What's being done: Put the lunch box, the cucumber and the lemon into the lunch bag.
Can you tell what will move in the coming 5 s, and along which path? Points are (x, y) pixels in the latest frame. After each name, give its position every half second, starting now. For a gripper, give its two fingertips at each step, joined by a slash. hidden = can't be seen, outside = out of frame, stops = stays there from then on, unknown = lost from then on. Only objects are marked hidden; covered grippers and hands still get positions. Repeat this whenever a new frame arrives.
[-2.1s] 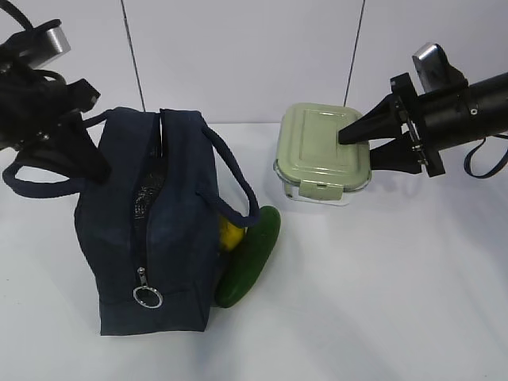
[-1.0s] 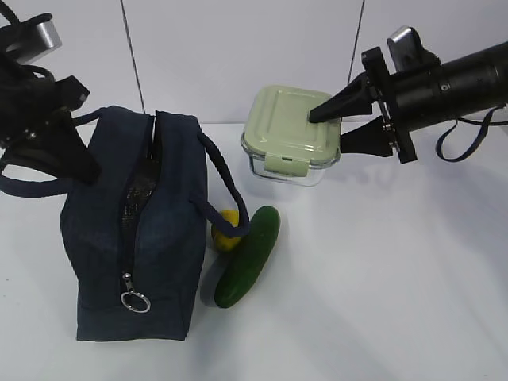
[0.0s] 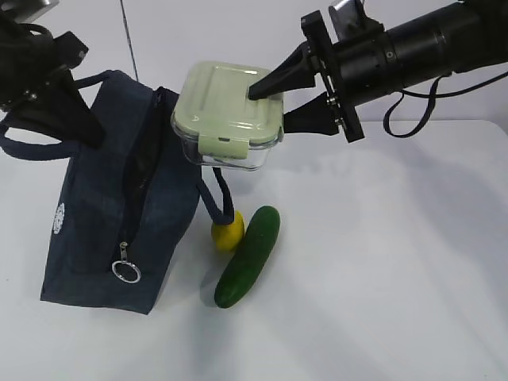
navy lunch bag: (121, 198) (121, 204) (123, 212) (123, 218) (115, 218) (121, 219) (145, 220) (133, 220) (132, 223) (127, 225) (122, 225)
lunch box with green lid: (228, 115) (206, 125) (204, 142) (208, 163) (193, 181) (182, 189) (177, 182) (164, 183) (159, 189) (153, 193) (147, 196)
robot's left gripper: (103, 146)/(103, 146) (102, 148)/(102, 148) (115, 150)/(115, 150) (135, 152)/(136, 152) (136, 153)/(136, 153) (136, 156)/(136, 156) (137, 155)/(137, 155) (137, 155)/(137, 155) (139, 160)/(139, 160) (139, 161)/(139, 161) (138, 164)/(138, 164)
robot's right gripper: (249, 98)/(265, 126) (221, 109)/(238, 137) (223, 123)/(242, 149) (230, 141)/(251, 164) (207, 157)/(230, 178) (196, 169)/(219, 189) (187, 159)/(210, 180) (161, 163)/(186, 180) (148, 172)/(174, 186) (138, 187)/(164, 201) (136, 187)/(161, 201)

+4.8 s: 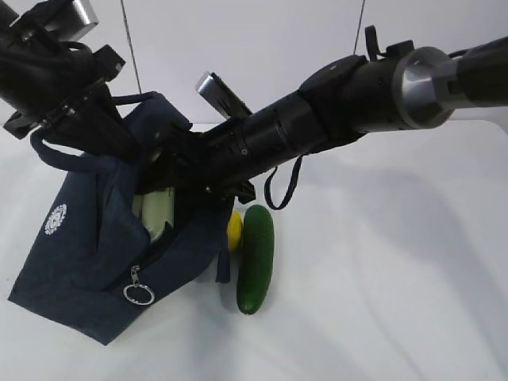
lunch box with green lid: (148, 194) (145, 198) (142, 201) (139, 207) (138, 221) (138, 224) stops
robot's left gripper: (139, 163)/(139, 162) (136, 164)/(136, 164) (142, 170)/(142, 170) stops
robot's right gripper: (136, 187)/(161, 201) (136, 187)/(162, 198) (136, 195)/(161, 205) (123, 187)/(154, 200) (118, 199)/(149, 211) (132, 187)/(159, 202) (150, 170)/(175, 189) (192, 196)/(220, 207) (254, 184)/(290, 188) (274, 189)/(313, 197) (269, 189)/(306, 196)

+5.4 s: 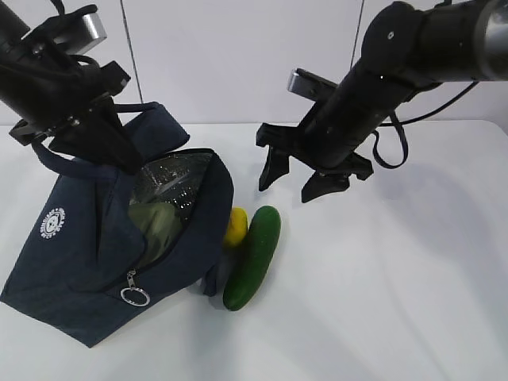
robot's right gripper: (260, 186)/(296, 196) (255, 197)/(294, 209) (250, 201)/(289, 215) (250, 208)/(288, 222) (250, 216)/(288, 230) (250, 214)/(287, 229) (248, 213)/(285, 228) (248, 219)/(284, 233) (241, 217)/(277, 234) stops

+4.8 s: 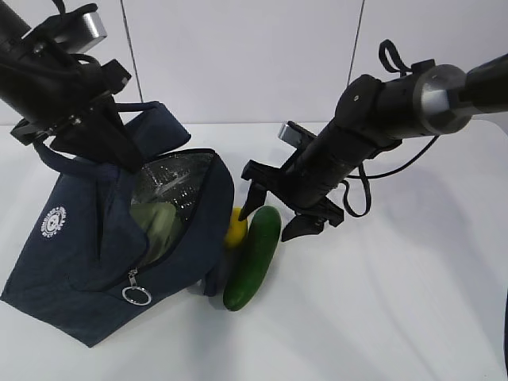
green cucumber: (253, 259) (252, 259) (253, 261) (257, 266) (270, 235) (237, 199) (204, 190) (184, 191) (175, 198) (165, 200) (155, 201)
robot's right gripper: (241, 218)/(277, 236) (245, 220)/(272, 233) (248, 221)/(272, 233) (251, 228)/(270, 236) (264, 197)/(285, 202) (233, 156)/(254, 166) (199, 130)/(218, 145) (182, 149)/(199, 165) (173, 156)/(190, 171) (170, 152)/(187, 164) (154, 166)/(172, 178)

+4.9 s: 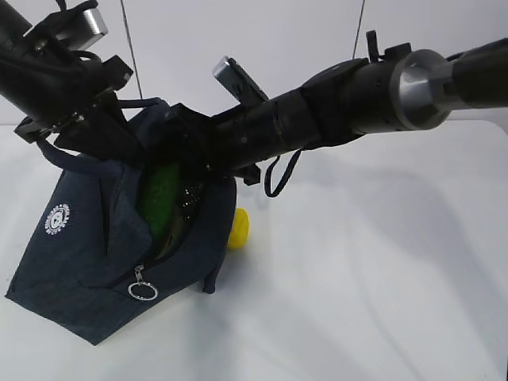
navy lunch bag: (121, 226) (121, 226) (121, 226) (121, 226) (111, 222) (100, 219) (93, 218) (88, 217) (84, 216) stops
lunch box with green lid: hidden hidden hidden (143, 226) (132, 225) (119, 225) hidden hidden hidden hidden hidden
green cucumber: (156, 201) (146, 202) (137, 204) hidden (97, 202) (92, 205) (86, 209) (82, 213) (79, 216) stops
robot's left gripper: (144, 167)/(144, 167) (144, 167)/(145, 167) (144, 167)/(145, 167) (144, 167)/(145, 167) (130, 162)/(130, 162) (86, 152)/(86, 152) (68, 155)/(68, 155) (37, 156)/(37, 156) stops
robot's right gripper: (154, 162)/(173, 174) (146, 171)/(165, 183) (130, 172)/(159, 189) (145, 172)/(173, 187) (174, 160)/(203, 167) (192, 176)/(221, 180) (234, 181)/(263, 184) (241, 176)/(272, 182) (231, 193)/(261, 203) (229, 193)/(258, 201) (218, 214)/(246, 210)

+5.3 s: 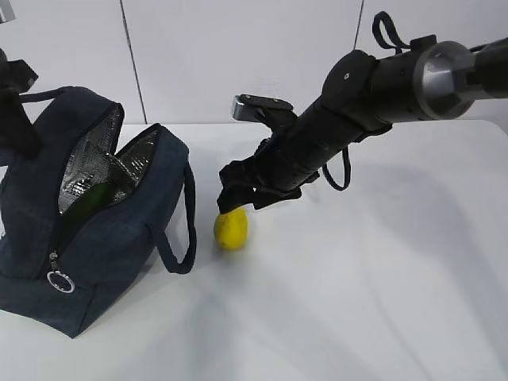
robot's right gripper: (220, 207)/(249, 204) (214, 203)/(244, 208) (217, 219)/(246, 224) (217, 216)/(247, 221) (217, 216)/(247, 221) (218, 216)/(247, 219) (217, 216)/(246, 220) (216, 218)/(245, 222) (214, 218)/(243, 222) (216, 222)/(241, 225) (217, 223)/(239, 226)

